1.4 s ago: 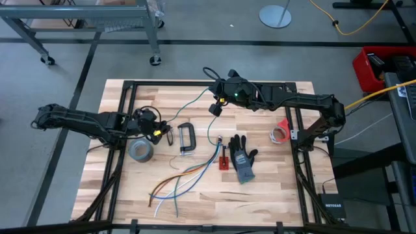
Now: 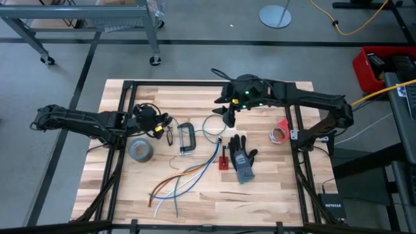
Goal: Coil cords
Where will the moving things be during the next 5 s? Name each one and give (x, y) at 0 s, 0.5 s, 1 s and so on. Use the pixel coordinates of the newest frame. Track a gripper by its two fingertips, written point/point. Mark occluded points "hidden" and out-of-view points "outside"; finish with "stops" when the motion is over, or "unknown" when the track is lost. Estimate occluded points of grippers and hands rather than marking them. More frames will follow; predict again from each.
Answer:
black spool: (162, 121) (176, 124) (184, 137) (183, 144) (186, 142) (192, 140) (198, 137) (201, 138) (201, 142) (201, 146) (200, 147)
green cord: (205, 127) (209, 129) (211, 134) (211, 135) (211, 134) stops
robot's left gripper: (162, 117)/(162, 117) (174, 120)/(174, 120) (183, 132)/(183, 132) (181, 137)/(181, 137) (185, 136)/(185, 136) (196, 134)/(196, 134) (206, 124)/(206, 124) (195, 141)/(195, 141) (197, 139)/(197, 139) (201, 140)/(201, 140) (201, 140)/(201, 140)
robot's right gripper: (213, 111)/(215, 103) (231, 110)/(233, 101) (235, 116)/(237, 109) (227, 124)/(229, 117) (219, 124)/(222, 119) (216, 126)/(215, 119) (216, 128)/(216, 122) (216, 128)/(216, 121) (216, 133)/(217, 126) (212, 147)/(211, 139) (209, 145)/(208, 137)

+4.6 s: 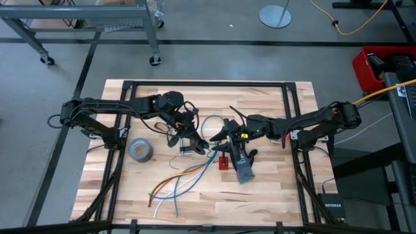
black spool: (201, 147) (200, 148) (200, 148) (202, 146) (202, 144) (203, 141) (205, 147) (230, 116) (241, 102) (239, 103) (237, 102)
green cord: (213, 132) (213, 133) (213, 133) (213, 133) (213, 132) (213, 132) (213, 131) (219, 128) (222, 126) stops
robot's left gripper: (201, 140)/(201, 140) (201, 139)/(201, 139) (201, 139)/(201, 139) (202, 139)/(202, 139) (203, 137)/(203, 138) (206, 128)/(205, 130) (205, 115)/(204, 117) (205, 111)/(204, 113) (218, 123)/(217, 125) (226, 122)/(226, 125) (226, 117)/(227, 122)
robot's right gripper: (212, 148)/(210, 140) (208, 145)/(207, 137) (206, 143)/(205, 137) (205, 140)/(205, 138) (205, 138)/(205, 138) (205, 137)/(205, 137) (206, 139)/(206, 139) (231, 108)/(231, 107) (251, 92)/(251, 92) (241, 98)/(241, 98) (241, 98)/(241, 98)

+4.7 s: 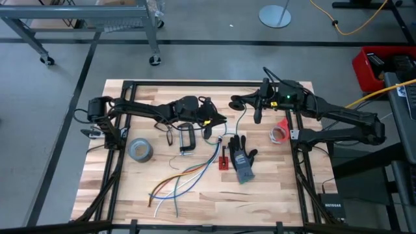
black spool: (237, 105) (236, 100) (236, 96) (235, 91) (235, 92) (235, 94) (235, 95) (235, 96) (234, 98) (232, 106) (234, 117)
green cord: (224, 127) (224, 125) (224, 123) (224, 122) (225, 122) (226, 123) (228, 124) (228, 124) (228, 124) (223, 124) (213, 121)
robot's left gripper: (226, 119)/(226, 122) (226, 119)/(227, 127) (227, 120)/(228, 129) (227, 117)/(228, 126) (227, 117)/(227, 125) (226, 113)/(227, 121) (227, 118)/(228, 127) (230, 119)/(230, 126) (230, 124)/(230, 124) (220, 118)/(220, 118) (207, 102)/(207, 102)
robot's right gripper: (241, 98)/(241, 98) (240, 95)/(240, 95) (240, 87)/(240, 87) (240, 84)/(240, 84) (238, 83)/(238, 83) (239, 86)/(239, 86) (240, 86)/(240, 86) (240, 86)/(240, 86) (240, 86)/(240, 86) (234, 99)/(234, 99) (236, 110)/(236, 110)

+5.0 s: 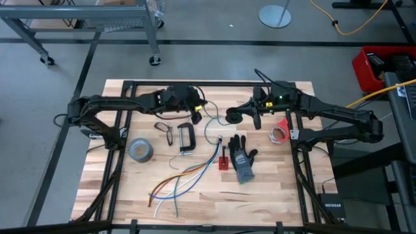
black spool: (234, 117) (232, 119) (231, 120) (230, 116) (233, 116) (230, 110) (221, 101) (216, 90) (215, 89) (223, 99) (230, 112)
green cord: (213, 121) (212, 118) (211, 115) (209, 117) (210, 115) (213, 113) (216, 114) (219, 116) (220, 119) (220, 126) (220, 127)
robot's left gripper: (207, 102)/(207, 102) (207, 87)/(207, 87) (203, 94)/(203, 94) (202, 103)/(202, 103) (200, 97)/(200, 97) (206, 93)/(206, 93) (213, 98)/(213, 98) (216, 108)/(216, 108) (217, 112)/(217, 112) (212, 117)/(212, 117) (211, 114)/(211, 114)
robot's right gripper: (236, 110)/(236, 110) (235, 114)/(235, 114) (232, 114)/(232, 114) (231, 107)/(231, 107) (237, 113)/(237, 113) (234, 104)/(234, 104) (225, 96)/(225, 96) (222, 83)/(222, 83) (219, 82)/(219, 82) (227, 93)/(227, 93) (234, 106)/(234, 106)

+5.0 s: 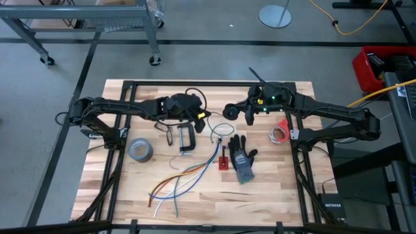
black spool: (230, 112) (228, 113) (221, 108) (217, 102) (214, 105) (213, 105) (212, 102) (210, 101) (209, 100) (212, 98) (214, 98)
green cord: (220, 127) (216, 121) (217, 120) (216, 119) (215, 119) (214, 119) (216, 118) (216, 119) (214, 121) (215, 121) (218, 120)
robot's left gripper: (211, 114)/(211, 114) (214, 106)/(214, 106) (214, 106)/(214, 106) (213, 103)/(213, 103) (213, 103)/(213, 103) (212, 101)/(212, 101) (215, 105)/(215, 105) (216, 109)/(216, 109) (212, 116)/(214, 120) (208, 121)/(209, 124) (209, 123)/(210, 130)
robot's right gripper: (234, 106)/(234, 106) (231, 107)/(232, 107) (224, 103)/(224, 103) (221, 98)/(221, 98) (217, 102)/(217, 102) (217, 103)/(217, 103) (216, 98)/(216, 98) (214, 93)/(214, 93) (212, 96)/(212, 96) (218, 92)/(218, 92) (219, 92)/(219, 92)

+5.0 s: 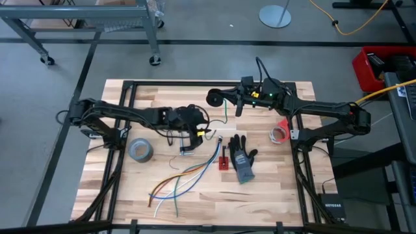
black spool: (214, 98) (214, 101) (214, 101) (214, 101) (217, 101) (222, 112) (224, 117) (223, 109) (219, 107) (211, 100) (209, 99)
green cord: (218, 120) (219, 121) (220, 121) (220, 120) (220, 121) (220, 123) (215, 120) (207, 112) (208, 109) (205, 107) (203, 105)
robot's left gripper: (209, 123)/(210, 130) (214, 125)/(216, 133) (210, 118)/(213, 124) (210, 119)/(213, 124) (209, 122)/(209, 123) (205, 121)/(205, 121) (195, 110)/(195, 110) (198, 115)/(198, 115) (208, 106)/(208, 106) (211, 113)/(211, 113) (211, 113)/(212, 116)
robot's right gripper: (219, 92)/(219, 92) (219, 95)/(219, 95) (219, 95)/(219, 95) (219, 95)/(219, 95) (221, 95)/(221, 95) (224, 106)/(224, 106) (227, 112)/(227, 112) (226, 103)/(226, 103) (223, 101)/(223, 101) (214, 95)/(214, 95) (215, 92)/(215, 92)

